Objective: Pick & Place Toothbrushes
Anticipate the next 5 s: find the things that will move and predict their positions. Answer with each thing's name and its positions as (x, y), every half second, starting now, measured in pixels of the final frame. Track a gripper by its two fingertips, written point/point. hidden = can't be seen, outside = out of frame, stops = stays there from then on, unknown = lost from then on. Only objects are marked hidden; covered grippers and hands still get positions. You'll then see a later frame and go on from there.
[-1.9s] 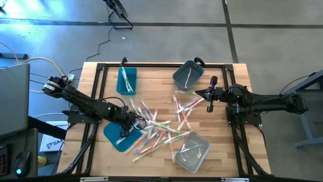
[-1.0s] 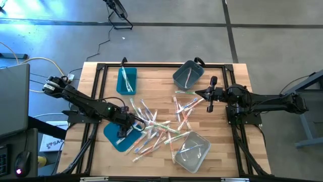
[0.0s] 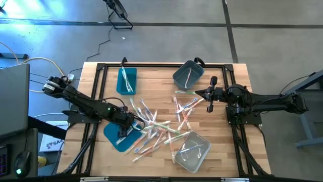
green wrapped toothbrush: (148, 127) (148, 127) (148, 127) (143, 124) (131, 108) (123, 93) (121, 80) (123, 80) (123, 75) (125, 70) (127, 70)
robot's left gripper: (130, 123)/(130, 127) (130, 126)/(130, 127) (129, 127)/(129, 127) (125, 121)/(125, 121) (117, 106)/(117, 106) (115, 89)/(115, 89) (114, 80)/(114, 80) (119, 87)/(119, 87) (123, 78)/(123, 78) (122, 72)/(122, 72) (124, 75)/(124, 75)

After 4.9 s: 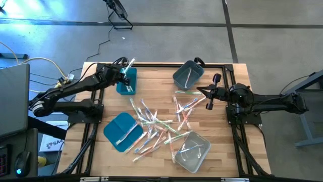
green wrapped toothbrush: (127, 69) (127, 71) (127, 73) (127, 75) stops
robot's left gripper: (124, 74)/(124, 74) (125, 76)/(125, 76) (124, 79)/(124, 79) (122, 78)/(125, 79) (124, 77)/(127, 78) (128, 77)/(131, 79) (132, 84)/(135, 87) (135, 92)/(137, 95) (136, 97)/(138, 100) (138, 98)/(141, 102) (133, 108)/(136, 112)

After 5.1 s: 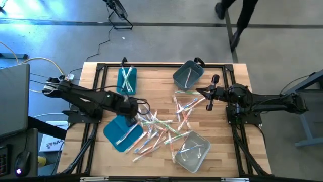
pink wrapped toothbrush: (127, 133) (127, 133) (127, 133) (127, 133) (127, 133) (127, 134) (127, 134) (126, 134) (124, 133) (125, 126) (131, 114)
robot's left gripper: (131, 112)/(133, 115) (126, 121)/(128, 124) (127, 122)/(129, 126) (130, 124)/(132, 128) (130, 128)/(133, 131) (132, 129)/(134, 132) (131, 129)/(133, 133) (132, 131)/(132, 131) (130, 129)/(131, 130) (131, 120)/(131, 120) (134, 108)/(134, 108)

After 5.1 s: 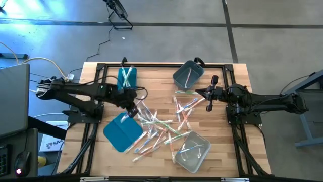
pink wrapped toothbrush: (132, 111) (140, 94) (145, 83) (148, 80) (151, 80) (154, 81) stops
robot's left gripper: (136, 105)/(136, 106) (145, 90)/(145, 91) (146, 79)/(146, 80) (147, 78)/(147, 78) (153, 77)/(153, 78) (156, 81)/(156, 81) stops
robot's right gripper: (195, 90)/(195, 90) (195, 90)/(195, 90) (195, 90)/(195, 90) (189, 90)/(189, 90) (182, 88)/(182, 88) (175, 84)/(175, 84) (169, 86)/(171, 83) (165, 86)/(167, 83) (163, 89)/(165, 85) (156, 89)/(158, 86) (156, 87)/(157, 84)

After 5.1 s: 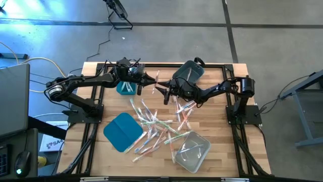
pink wrapped toothbrush: (156, 82) (156, 82) (156, 82) (156, 82) (156, 82) (156, 83) (155, 83) (159, 81) (164, 78) (170, 75) (179, 70)
robot's left gripper: (157, 81)/(157, 82) (157, 81)/(157, 82) (157, 81)/(156, 82) (156, 82)/(156, 82) (156, 82)/(156, 82) (156, 79)/(156, 83) (156, 79)/(156, 84) (156, 79)/(156, 84) (149, 78)/(149, 82) (142, 75)/(143, 79) (142, 75)/(143, 79)
robot's right gripper: (156, 87)/(157, 84) (153, 86)/(154, 82) (151, 87)/(153, 83) (152, 85)/(152, 85) (152, 85)/(152, 85) (152, 85)/(152, 85) (152, 85)/(152, 85) (152, 85)/(152, 85) (153, 84)/(154, 84) (168, 75)/(169, 75) (182, 68)/(183, 68)

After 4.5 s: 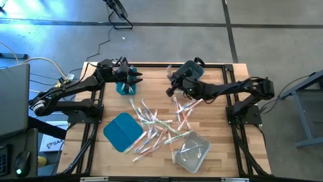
pink wrapped toothbrush: (170, 75) (179, 70) (189, 65) (188, 69) (188, 73) stops
robot's right gripper: (168, 75)/(169, 75) (182, 68)/(183, 68) (186, 68)/(186, 68) (187, 72)/(187, 72) (186, 73)/(188, 73) (185, 72)/(189, 71) (184, 71)/(186, 70) (184, 72)/(186, 71) (184, 72)/(186, 71) (184, 72)/(186, 71) (178, 77)/(179, 74)

